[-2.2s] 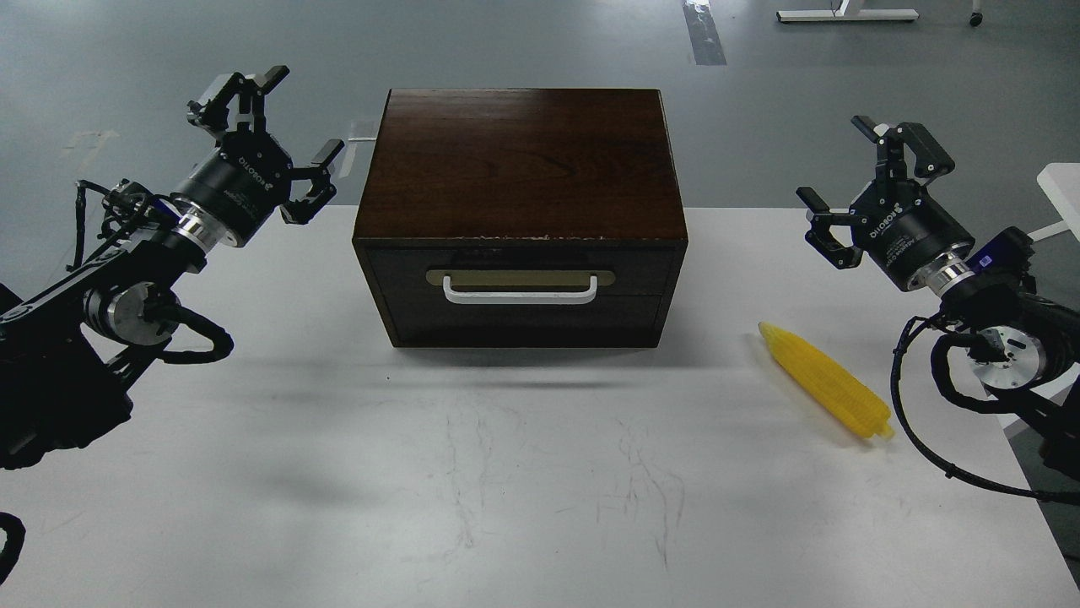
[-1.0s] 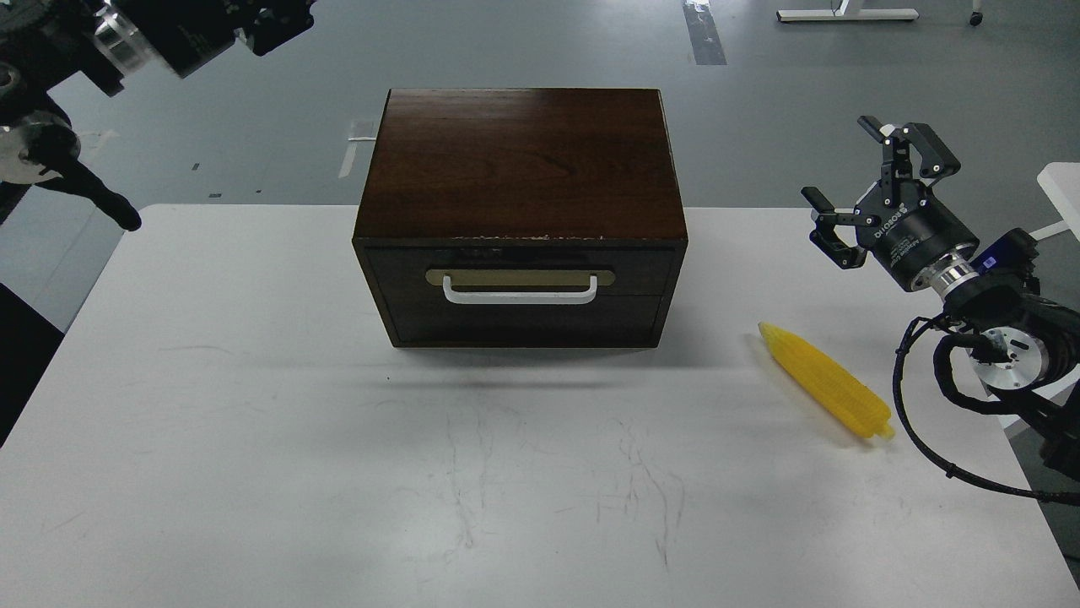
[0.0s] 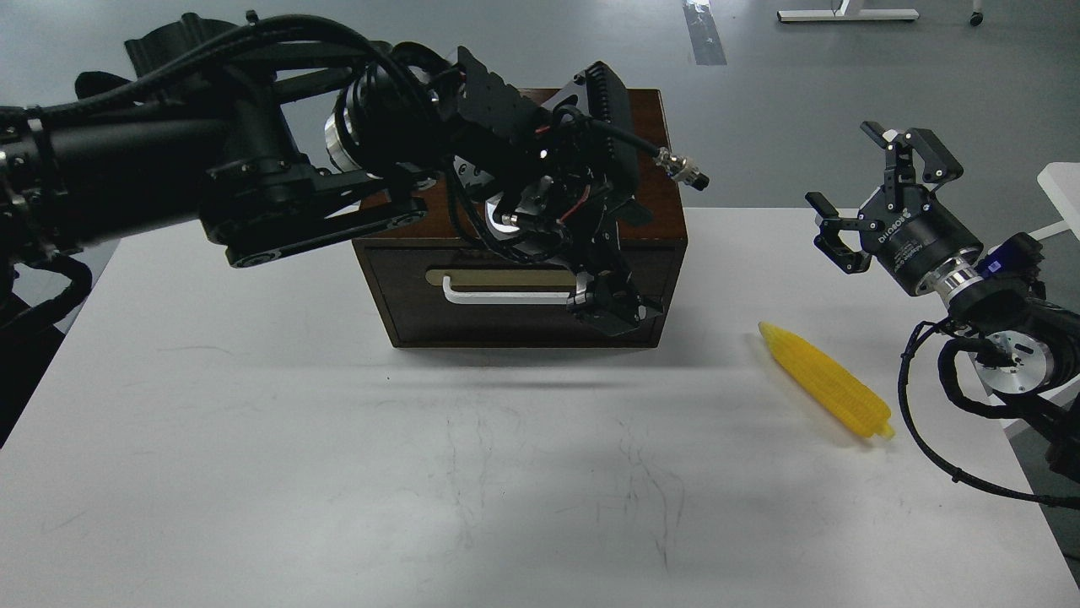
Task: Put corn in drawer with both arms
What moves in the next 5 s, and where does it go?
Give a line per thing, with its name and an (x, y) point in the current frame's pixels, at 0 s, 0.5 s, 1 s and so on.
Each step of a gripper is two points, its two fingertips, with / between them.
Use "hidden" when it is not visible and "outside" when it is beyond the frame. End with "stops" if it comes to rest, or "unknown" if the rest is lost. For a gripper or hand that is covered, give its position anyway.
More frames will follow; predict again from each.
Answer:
dark wooden drawer with white handle: (520, 275) (520, 275) (520, 275) (520, 275) (520, 275) (520, 275) (520, 277) (520, 286) (520, 298) stops
robot's left gripper: (648, 306)/(638, 223) (592, 343)/(589, 264) (553, 345)/(550, 269) (543, 349)/(540, 274) (534, 360)/(531, 285) (537, 364)/(535, 290) (534, 369)/(533, 295) (548, 406)/(554, 328) (555, 448)/(568, 367) (557, 472)/(573, 388) (683, 446)/(671, 354)

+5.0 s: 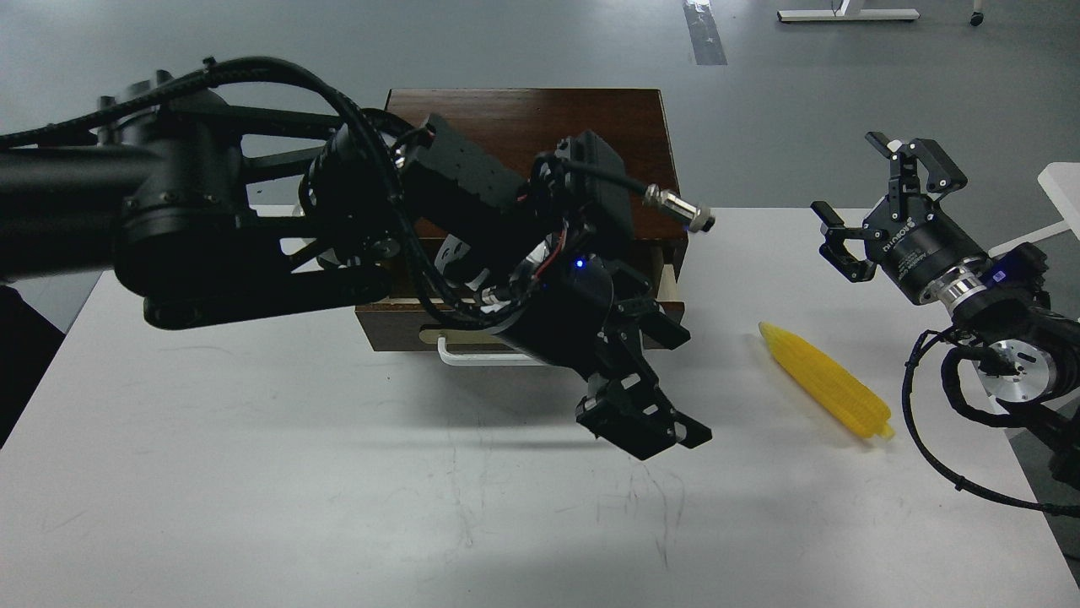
yellow corn cob: (827, 382) (827, 382) (827, 382) (827, 382) (827, 382) (827, 382) (827, 382) (827, 328) (781, 212) (628, 131) (495, 220)
robot's left gripper: (690, 443)/(676, 351) outside/(661, 24) outside/(391, 23) (248, 46)/(294, 118) (260, 55)/(305, 125) (258, 50)/(305, 121) (256, 48)/(303, 120) (259, 50)/(306, 121) (263, 42)/(312, 113) (257, 38)/(306, 110) (263, 32)/(313, 105)
robot's right gripper: (874, 139)/(821, 202) (873, 140)/(821, 203) (891, 136)/(839, 201) (877, 194)/(870, 254) (848, 325)/(898, 329) (824, 366)/(877, 353) (812, 391)/(855, 373) (833, 387)/(833, 387) (817, 188)/(818, 188) (613, 117)/(614, 116) (524, 228)/(524, 225)

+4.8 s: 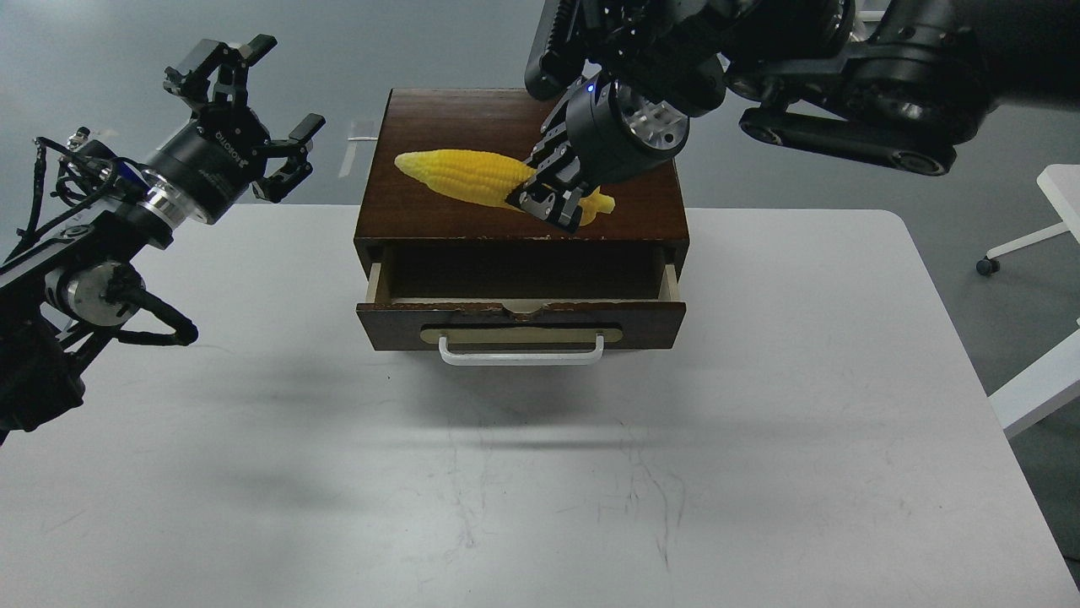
yellow corn cob: (501, 181) (507, 238) (526, 267) (534, 270) (536, 273) (537, 274) (537, 274) (537, 273) (541, 269) (545, 267) (546, 282)
robot's right gripper: (526, 202)/(526, 200) (534, 251)/(534, 246) (556, 277)/(556, 265) (564, 286)/(566, 262) (562, 293)/(564, 260) (562, 294)/(564, 257) (561, 295)/(564, 256) (561, 298)/(563, 253) (561, 298)/(564, 251) (528, 287)/(539, 233) (542, 101)/(595, 101)

